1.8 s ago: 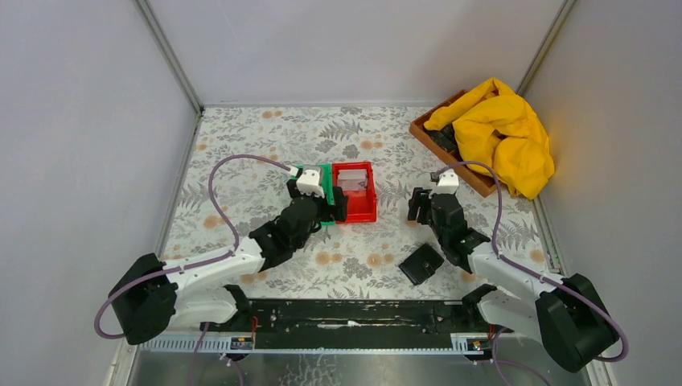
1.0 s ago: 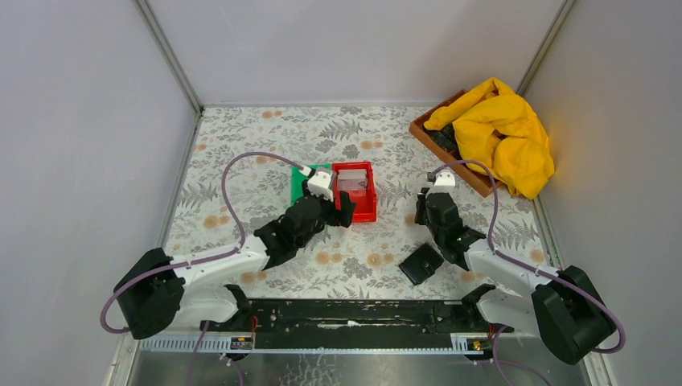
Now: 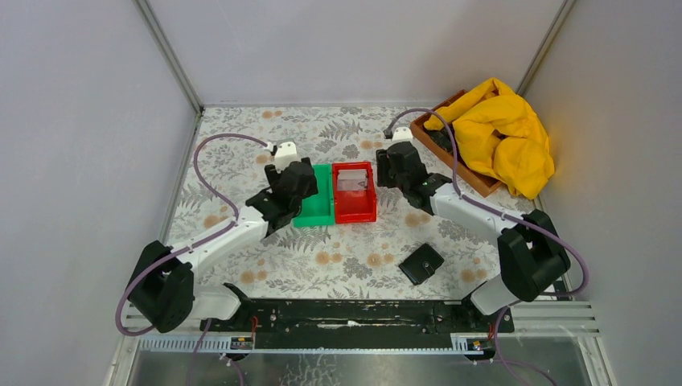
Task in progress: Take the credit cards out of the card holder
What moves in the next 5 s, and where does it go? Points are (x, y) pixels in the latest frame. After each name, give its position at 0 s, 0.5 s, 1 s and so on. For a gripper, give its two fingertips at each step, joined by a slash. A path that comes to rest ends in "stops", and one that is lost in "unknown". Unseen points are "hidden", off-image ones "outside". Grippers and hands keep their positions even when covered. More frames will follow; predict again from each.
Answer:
green plastic bin: (313, 195) (313, 195) (313, 195) (313, 195) (314, 195) (315, 195) (317, 193) (322, 187) (327, 179) (332, 171) (334, 165)
red plastic bin with cards: (355, 192) (355, 192) (355, 192) (355, 192) (355, 192) (357, 191) (359, 190) (363, 185) (367, 177) (371, 169) (374, 165)
robot's left gripper: (287, 182)/(308, 178) (286, 187)/(306, 183) (285, 190)/(305, 186) (287, 195)/(307, 192) (293, 194)/(302, 193) (296, 194)/(298, 194) (298, 192)/(301, 192) (301, 187)/(303, 187) (304, 179)/(306, 179) (311, 168)/(313, 167) (313, 162)/(315, 161)
robot's right gripper: (379, 172)/(391, 170) (373, 181)/(385, 178) (365, 190)/(376, 186) (367, 188)/(375, 186) (369, 186)/(375, 184) (372, 184)/(375, 184) (374, 183)/(377, 182) (377, 180)/(380, 179) (381, 174)/(384, 173) (387, 164)/(390, 163) (389, 160)/(392, 159)

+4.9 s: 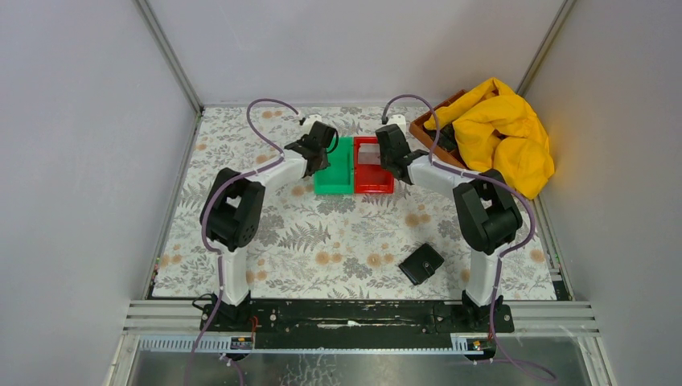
robot's left gripper: (313, 162)/(315, 161) (310, 165)/(316, 163) (309, 166)/(318, 164) (307, 169)/(317, 167) (313, 172)/(323, 170) (314, 177)/(325, 175) (292, 184)/(313, 179) (331, 216)/(352, 217) (393, 260)/(420, 276) (414, 261)/(436, 281) (410, 261)/(427, 277)
robot's right gripper: (389, 160)/(392, 159) (386, 162)/(391, 161) (383, 166)/(392, 165) (383, 163)/(393, 162) (390, 162)/(400, 161) (393, 163)/(408, 162) (415, 191)/(431, 194) (441, 221)/(450, 226) (459, 222)/(470, 230) (464, 223)/(475, 232) (466, 222)/(477, 231)

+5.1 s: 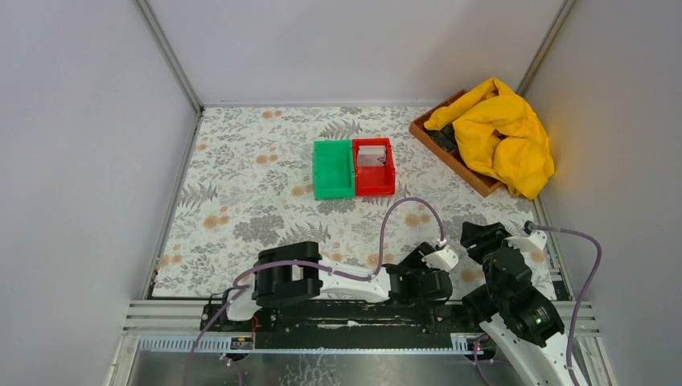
black card holder: (420, 262) (403, 258) (381, 252) (360, 245) (355, 244) stops
robot's left gripper: (410, 261)/(422, 272) (396, 261)/(402, 266) (358, 251)/(369, 255) (345, 246)/(372, 249) (312, 236)/(342, 240) (320, 221)/(347, 229) (331, 222)/(352, 229) (344, 227)/(344, 227) (339, 228)/(339, 228) (346, 230)/(346, 230) (345, 231)/(345, 231)
robot's right gripper: (465, 222)/(476, 231) (464, 222)/(475, 231) (432, 226)/(447, 233) (428, 228)/(443, 233) (420, 225)/(429, 229) (390, 224)/(405, 222) (368, 236)/(382, 228) (358, 240)/(370, 229) (361, 242)/(373, 231) (357, 247)/(368, 234) (356, 242)/(359, 239)

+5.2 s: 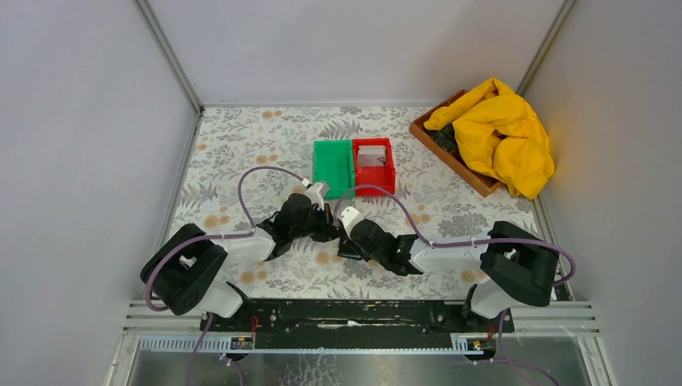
black card holder: (353, 241) (353, 240) (353, 240) (353, 239) (354, 238) (357, 237) (365, 234) (366, 239) (366, 243) stops
robot's left gripper: (345, 231)/(345, 231) (347, 235)/(347, 235) (350, 239)/(350, 239) (350, 238)/(350, 238) (350, 237)/(350, 237) (350, 237)/(350, 237) (350, 235)/(350, 235) (353, 234)/(353, 234) (361, 245)/(361, 245) stops
robot's right gripper: (359, 240)/(359, 240) (358, 243)/(370, 231) (354, 242)/(366, 230) (351, 242)/(361, 232) (358, 232)/(358, 232) (366, 234)/(366, 234) (370, 222)/(370, 222) (370, 229)/(370, 229) (369, 234)/(369, 234) stops

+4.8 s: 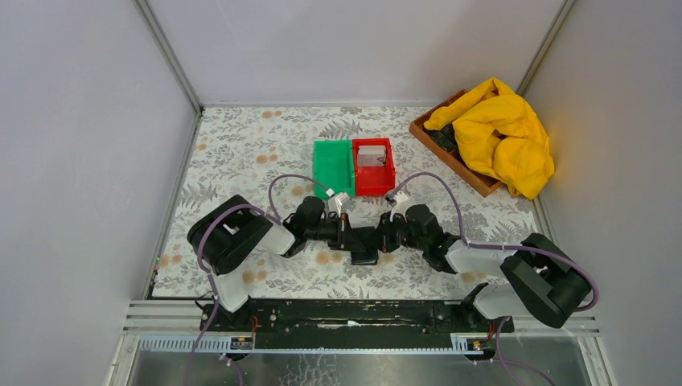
black card holder: (364, 245) (376, 244) (378, 249) (386, 249) (391, 250) (392, 251) (387, 251) (380, 252) stops
robot's left gripper: (366, 246)/(366, 246) (367, 241)/(367, 241) (363, 235)/(364, 236) (363, 237)/(364, 238) (363, 238)/(364, 239) (362, 238)/(364, 240) (353, 232)/(366, 236) (354, 232)/(364, 235) (365, 248)/(370, 249) stops
robot's right gripper: (365, 239)/(365, 239) (366, 225)/(366, 225) (369, 221)/(369, 221) (396, 219)/(396, 219) (407, 225)/(429, 227) (417, 227)/(417, 227) (401, 251)/(401, 251) (382, 255)/(382, 255) (392, 250)/(392, 250) (397, 252)/(397, 252) (398, 252)/(398, 252)

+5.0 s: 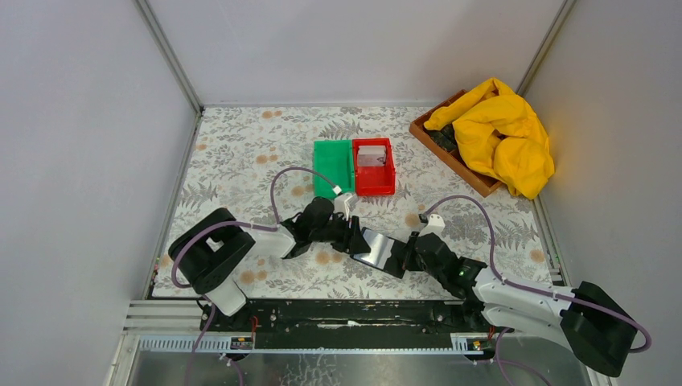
robot's left gripper: (364, 246)/(371, 249) (374, 259)/(380, 263) (387, 257)/(394, 262) (392, 255)/(403, 264) (374, 237)/(386, 244) (370, 237)/(383, 244) (371, 237)/(384, 243) stops
robot's right gripper: (398, 253)/(398, 253) (398, 252)/(398, 252) (401, 248)/(401, 248) (412, 246)/(417, 247) (397, 260)/(400, 260) (381, 279)/(383, 279) (397, 271)/(399, 271) (404, 272)/(407, 272) (402, 265)/(404, 266) (406, 251)/(409, 251) (400, 219)/(413, 219)

